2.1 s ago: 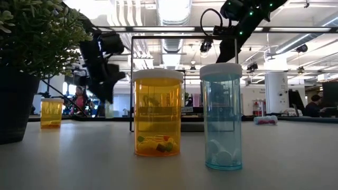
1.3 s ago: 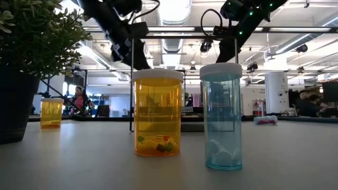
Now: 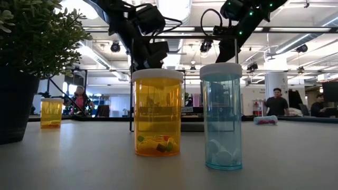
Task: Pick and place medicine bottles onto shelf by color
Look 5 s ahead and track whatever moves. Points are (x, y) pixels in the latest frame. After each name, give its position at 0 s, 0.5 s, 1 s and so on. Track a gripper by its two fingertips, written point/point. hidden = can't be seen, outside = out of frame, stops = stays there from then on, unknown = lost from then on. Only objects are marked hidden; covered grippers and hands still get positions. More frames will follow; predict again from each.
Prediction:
amber pill bottle with white cap: (51, 113) (51, 113) (51, 113) (51, 113) (51, 113) (51, 113) (51, 113) (51, 113) (51, 113) (53, 113) (60, 116)
robot's left gripper: (161, 82)/(164, 82) (163, 83)/(165, 82) (166, 85)/(168, 85) (162, 86)/(164, 85) (161, 85)/(164, 85) (161, 86)/(165, 84) (155, 71)/(160, 69) (115, 74)/(122, 73) (75, 73)/(89, 75) (58, 82)/(78, 87) (42, 95)/(63, 101)

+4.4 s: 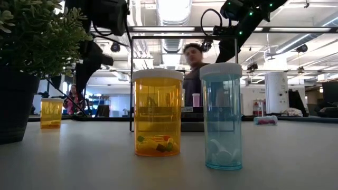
amber pill bottle with white cap: (51, 113) (58, 116) (66, 118) (68, 118) (68, 118) (74, 115) (91, 106) (103, 101) (104, 90) (80, 84) (63, 88)
robot's left gripper: (61, 81)/(80, 85) (44, 92)/(65, 98) (41, 98)/(61, 104) (57, 101)/(69, 107) (56, 112)/(66, 118) (60, 112)/(68, 116) (85, 101)/(90, 104) (95, 99)/(100, 99) (94, 95)/(102, 87) (64, 75)/(80, 68) (48, 77)/(67, 75)

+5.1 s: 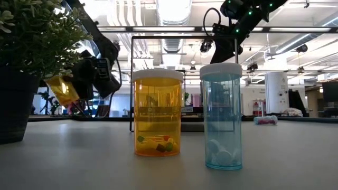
amber pill bottle with white cap: (61, 89) (51, 93) (58, 102) (65, 109) (68, 111) (63, 108) (59, 105) (60, 109) (63, 112) (67, 113) (66, 113)
robot's left gripper: (43, 74)/(62, 72) (31, 79)/(47, 78) (43, 92)/(61, 93) (46, 96)/(64, 96) (50, 99)/(68, 99) (49, 98)/(66, 99) (42, 89)/(61, 91) (44, 97)/(61, 100) (45, 104)/(65, 108) (50, 110)/(70, 112) (67, 102)/(86, 100)

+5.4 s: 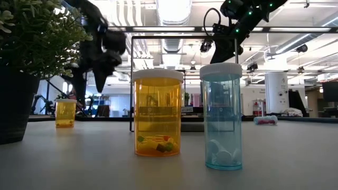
amber pill bottle with white cap: (66, 113) (66, 113) (65, 113) (63, 112) (61, 113) (61, 113) (63, 113) (69, 113) (74, 113) (78, 113) (84, 113)
robot's left gripper: (82, 93)/(98, 87) (77, 85)/(90, 83) (69, 92)/(82, 92) (61, 97)/(74, 99) (60, 92)/(76, 92) (54, 95)/(69, 94) (51, 103)/(64, 102) (59, 104)/(67, 103) (62, 103)/(71, 103) (71, 101)/(83, 100) (80, 99)/(92, 99)

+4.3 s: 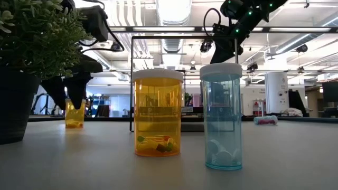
amber pill bottle with white cap: (75, 113) (83, 113) (85, 113) (88, 113) (90, 112) (114, 96) (137, 93) (154, 94) (161, 95) stops
robot's left gripper: (67, 102)/(79, 100) (77, 100)/(88, 99) (85, 103)/(96, 104) (87, 105)/(97, 106) (89, 105)/(97, 106) (111, 89)/(118, 90) (135, 81)/(142, 81) (151, 89)/(157, 89) (158, 91)/(163, 91) stops

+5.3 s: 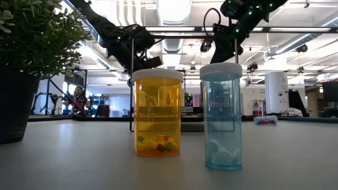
robot's left gripper: (159, 93)/(163, 92) (158, 93)/(163, 93) (159, 92)/(164, 92) (159, 92)/(164, 92) (158, 92)/(164, 92) (157, 92)/(164, 91) (150, 81)/(156, 80) (128, 72)/(135, 69) (117, 61)/(122, 55) (122, 14)/(125, 7) outside

